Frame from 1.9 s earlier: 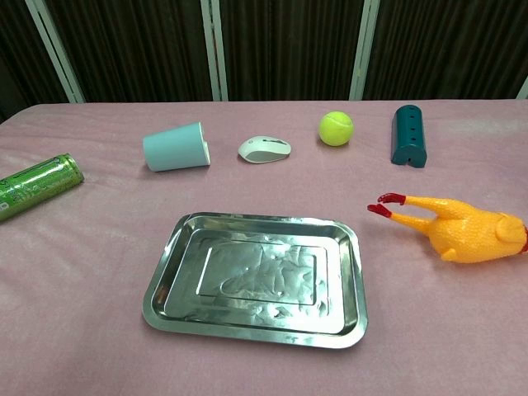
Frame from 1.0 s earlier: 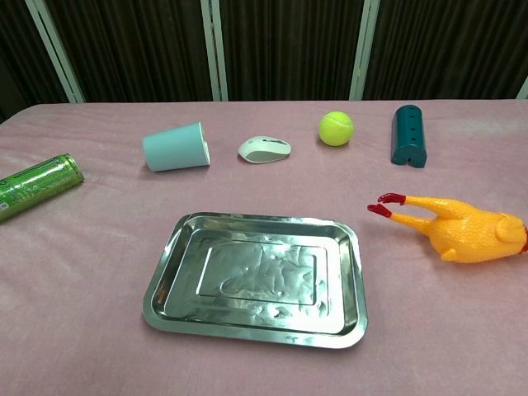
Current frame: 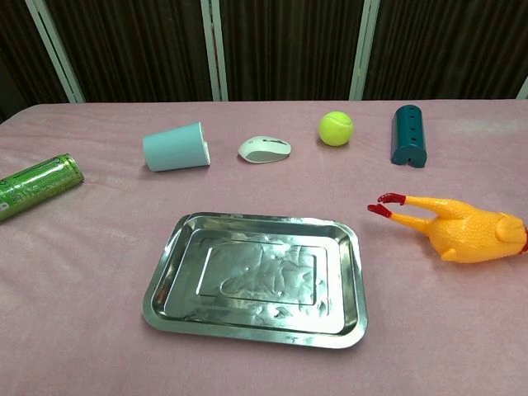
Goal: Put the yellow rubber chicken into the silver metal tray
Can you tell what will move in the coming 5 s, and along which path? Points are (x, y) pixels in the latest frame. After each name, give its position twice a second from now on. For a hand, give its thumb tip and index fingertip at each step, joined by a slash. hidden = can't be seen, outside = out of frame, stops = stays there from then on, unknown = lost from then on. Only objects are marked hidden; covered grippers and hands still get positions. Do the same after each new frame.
yellow rubber chicken: (487, 233) (487, 233) (487, 233) (487, 235) (475, 224) (467, 204) (459, 163) (425, 129) (363, 161) (330, 155) (328, 152)
left robot hand: outside outside outside outside outside outside (41, 177)/(89, 48) (196, 159)/(231, 52) (271, 163)/(280, 61) (292, 193)/(302, 112) (300, 187)/(296, 124)
right robot hand: outside outside (526, 256)/(519, 217) outside outside (526, 233)/(526, 207) outside (512, 165)/(496, 130) (448, 190)/(434, 155) (410, 184)/(400, 150) (406, 173)/(398, 144)

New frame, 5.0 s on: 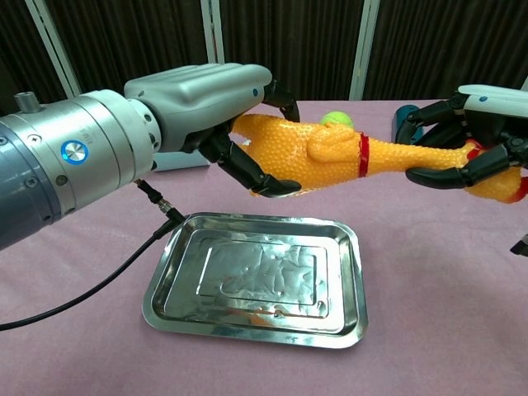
yellow rubber chicken: (328, 152) (329, 140) (333, 132) (339, 131) (344, 126) (351, 123) (353, 124) (352, 124) (349, 127) (350, 129) (351, 132)
left robot hand: (300, 187)/(296, 124) (305, 174)/(297, 112) (312, 164)/(299, 102) (317, 159)/(302, 98) (304, 154)/(299, 84) (298, 144)/(300, 52) (299, 149)/(296, 60) (310, 151)/(297, 77) (311, 155)/(300, 84) (313, 158)/(306, 88) (314, 163)/(307, 94)
right robot hand: (406, 173)/(398, 144) (409, 162)/(400, 134) (414, 154)/(405, 126) (419, 153)/(410, 125) (423, 150)/(415, 123) (429, 151)/(421, 123) (431, 153)/(423, 125) stops

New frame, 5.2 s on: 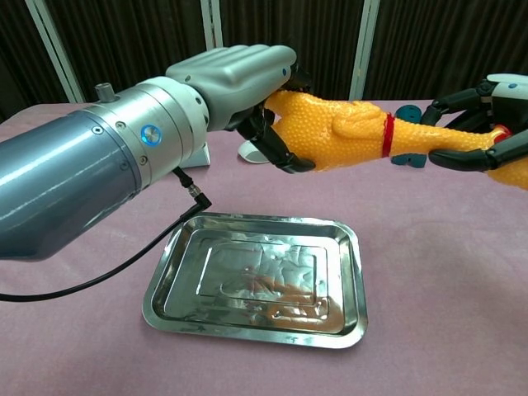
yellow rubber chicken: (351, 134) (351, 121) (347, 125) (347, 133) (348, 129) (349, 129) (352, 129) (347, 142) (310, 187) (272, 245) (282, 265)
left robot hand: (314, 165)/(308, 97) (307, 153)/(320, 54) (311, 161)/(314, 73) (324, 169)/(324, 100) (325, 161)/(325, 94) (323, 159)/(324, 91) (314, 162)/(317, 74) (270, 133)/(282, 31) (180, 91)/(177, 0) (94, 93)/(49, 1) (80, 94)/(28, 5)
right robot hand: (429, 156)/(421, 127) (430, 153)/(422, 125) (427, 155)/(419, 125) (426, 157)/(417, 128) (425, 159)/(416, 129) (424, 159)/(416, 130) (429, 158)/(421, 128) (425, 169)/(416, 139) (387, 209)/(378, 179) (344, 255)/(332, 228) (360, 275)/(332, 234)

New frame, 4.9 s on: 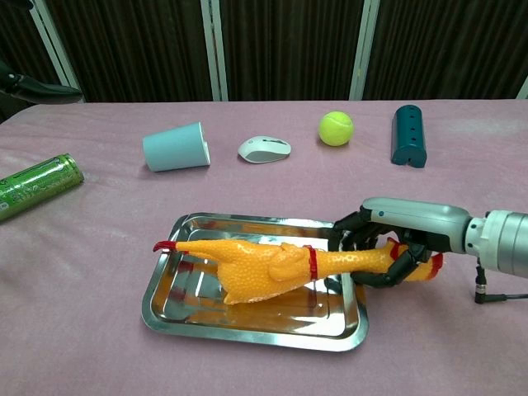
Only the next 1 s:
left robot hand: (82, 95)/(32, 6) (69, 91)/(12, 0) outside
right robot hand: (351, 276)/(332, 249) (392, 270)/(334, 176) outside

